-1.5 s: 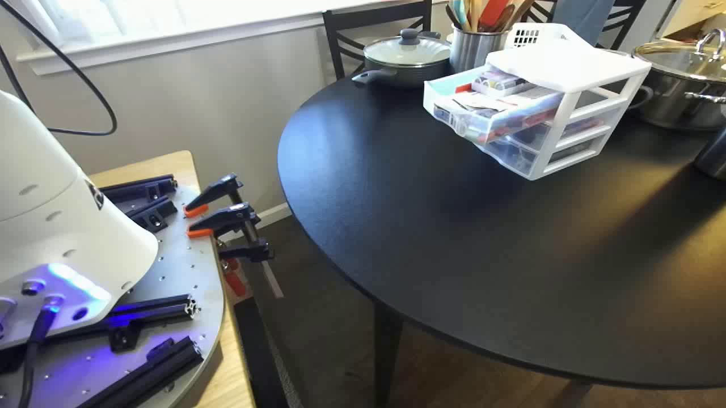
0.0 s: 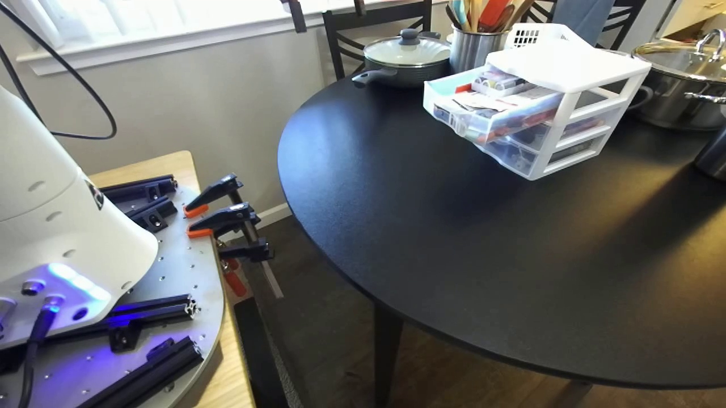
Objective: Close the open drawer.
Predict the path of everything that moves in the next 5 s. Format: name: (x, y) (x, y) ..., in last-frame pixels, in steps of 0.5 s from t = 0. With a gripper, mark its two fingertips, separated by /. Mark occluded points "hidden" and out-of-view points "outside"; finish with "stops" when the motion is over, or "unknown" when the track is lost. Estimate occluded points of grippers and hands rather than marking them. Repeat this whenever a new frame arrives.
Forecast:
clear plastic drawer filled with supplies: (497, 102) (497, 102) (497, 102) (497, 102) (499, 102) (517, 98) (532, 95) (542, 93) (550, 91) (557, 90) (557, 90)
gripper: (362, 20)/(308, 35) (389, 71)/(334, 86) (402, 103)/(370, 115) (406, 121)/(403, 122) (428, 123)/(425, 124) (452, 111)/(449, 112) (469, 119)/(466, 120) (493, 116)/(491, 117) (503, 111)/(500, 113) (516, 104)/(514, 106) (520, 101)/(517, 103)

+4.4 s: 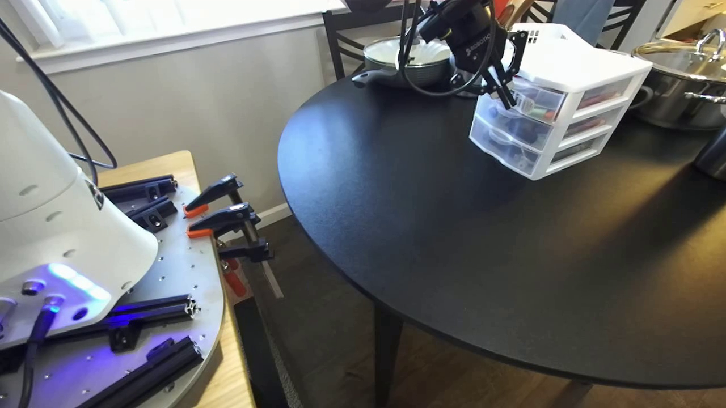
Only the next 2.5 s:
gripper: (515, 106)/(512, 107) (521, 101)/(518, 102) (503, 100)/(500, 102) (488, 76)/(485, 78) (475, 29)/(472, 31) outside/(464, 1)

